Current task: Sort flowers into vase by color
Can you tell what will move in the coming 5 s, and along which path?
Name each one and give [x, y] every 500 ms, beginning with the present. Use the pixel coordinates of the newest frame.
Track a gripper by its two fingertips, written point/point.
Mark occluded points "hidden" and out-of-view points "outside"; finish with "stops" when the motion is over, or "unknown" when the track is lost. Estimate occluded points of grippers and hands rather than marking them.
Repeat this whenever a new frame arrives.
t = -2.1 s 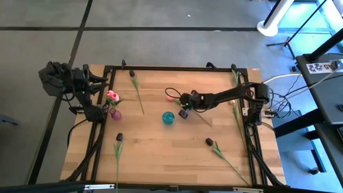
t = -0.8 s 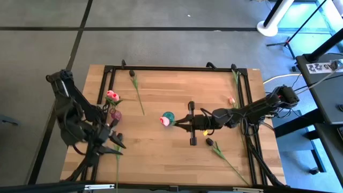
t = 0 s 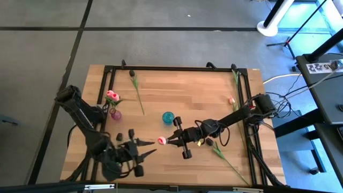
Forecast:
pink tulip: [167, 141] [166, 141] [166, 140] [158, 138] [133, 134] [121, 126] [113, 119] [110, 116] [108, 114] [106, 115] [107, 112]
robot's left gripper: [155, 143]/[156, 149] [163, 134]/[165, 144] [166, 134]/[168, 141] [163, 137]/[163, 137] [133, 133]/[133, 133] [125, 123]/[125, 123] [115, 121]/[115, 121] [112, 118]/[112, 118] [110, 115]/[110, 116] [109, 117]/[109, 117] [109, 114]/[109, 114]
robot's right gripper: [164, 142]/[164, 142] [163, 142]/[163, 141] [163, 140]/[163, 140] [164, 142]/[163, 137] [167, 150]/[163, 137] [164, 139]/[164, 126] [167, 124]/[170, 111] [167, 120]/[172, 108] [166, 123]/[169, 111] [166, 125]/[169, 113] [167, 129]/[170, 117]

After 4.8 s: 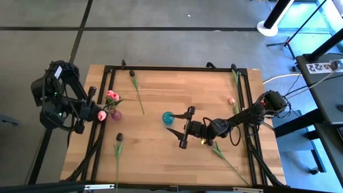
pink tulip: [106, 113] [109, 111] [110, 111] [113, 115] stops
pink tulip: [237, 119] [237, 119] [237, 119] [237, 119] [237, 119] [237, 119] [237, 119] [236, 117] [213, 102] [181, 89] [155, 98]
robot's left gripper: [108, 114]/[108, 114] [112, 111]/[112, 111] [111, 111]/[110, 112] [110, 110]/[109, 116] [102, 110]/[99, 116] [104, 102]/[100, 108] [104, 103]/[101, 109] [104, 103]/[101, 109] [105, 100]/[102, 107] [100, 76]/[98, 82] [97, 94]/[92, 101]
robot's right gripper: [166, 127]/[170, 115] [167, 130]/[170, 118] [166, 131]/[169, 119] [166, 132]/[169, 120] [166, 113]/[172, 103] [200, 96]/[208, 92] [227, 109]/[235, 106] [234, 110]/[236, 109] [216, 95]/[217, 95] [169, 80]/[170, 80] [155, 94]/[155, 94]

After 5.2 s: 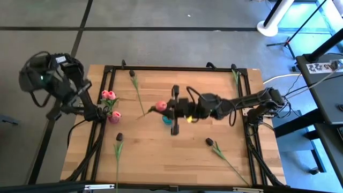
pink tulip: [152, 110] [146, 127] [146, 135] [147, 145] [148, 145] [148, 143] [140, 139] [127, 136] [115, 133] [108, 132] [106, 130]
robot's left gripper: [94, 112]/[88, 118] [105, 136]/[100, 143] [110, 152]/[107, 159] [120, 153]/[119, 159] [136, 144]/[137, 150] [146, 138]/[148, 143] [152, 136]/[153, 140] [144, 139]/[144, 139] [121, 134]/[121, 134] [114, 130]/[114, 130] [112, 129]/[112, 129]
robot's right gripper: [151, 108]/[151, 108] [145, 130]/[145, 129] [144, 136]/[143, 136] [145, 148]/[145, 148] [148, 149]/[148, 149] [146, 146]/[146, 146] [146, 144]/[146, 143] [149, 146]/[148, 140] [156, 150]/[157, 141] [158, 143]/[160, 134] [159, 141]/[162, 132]

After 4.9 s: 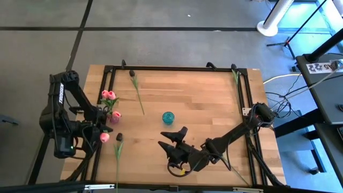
pink tulip: [114, 114] [114, 114] [112, 114] [112, 112] [113, 110] [112, 109] stops
pink tulip: [107, 131] [105, 126] [106, 123] [107, 118] [108, 114] [108, 113] [107, 114] [107, 114] [106, 115] [104, 116] [102, 116]
robot's left gripper: [113, 130]/[113, 130] [111, 126]/[111, 126] [111, 125]/[111, 125] [113, 118]/[113, 118] [113, 116]/[113, 116] [112, 117]/[112, 117] [114, 115]/[114, 115] [111, 116]/[111, 119] [109, 116]/[108, 120] [106, 116]/[105, 121] [103, 116]/[102, 121]

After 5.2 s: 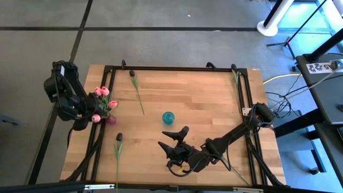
black tulip: [226, 160] [226, 160] [226, 160] [226, 160] [226, 160] [226, 161] [216, 155] [189, 133] [175, 119] [166, 108] [161, 103]
robot's left gripper: [102, 117]/[101, 121] [98, 116]/[96, 120] [90, 112]/[88, 114] [94, 92]/[93, 94] [108, 96]/[107, 96] [115, 99]/[115, 99] [124, 96]/[124, 96] stops
robot's right gripper: [159, 142]/[163, 132] [159, 142]/[163, 132] [159, 142]/[163, 132] [162, 138]/[166, 127] [198, 140]/[203, 132] [216, 153]/[221, 146] [214, 153]/[215, 151] [188, 140]/[188, 140] [159, 107]/[159, 107] [160, 99]/[160, 99] [160, 100]/[160, 100]

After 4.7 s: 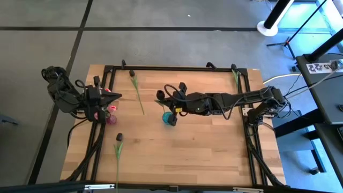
black tulip: [161, 102] [161, 104] [160, 106] [156, 105] stops
black tulip: [236, 85] [236, 85] [236, 85] [236, 85] [236, 85] [236, 85] [236, 85] [236, 86] [224, 90] [204, 109] [190, 122]
robot's right gripper: [160, 100]/[160, 100] [161, 101]/[161, 101] [165, 108]/[166, 103] [186, 91]/[193, 83] [218, 79]/[226, 76] [232, 85]/[237, 85] [235, 92]/[239, 92] [239, 93]/[240, 93] [226, 94]/[226, 94] [199, 119]/[199, 119] [190, 114]/[193, 111]

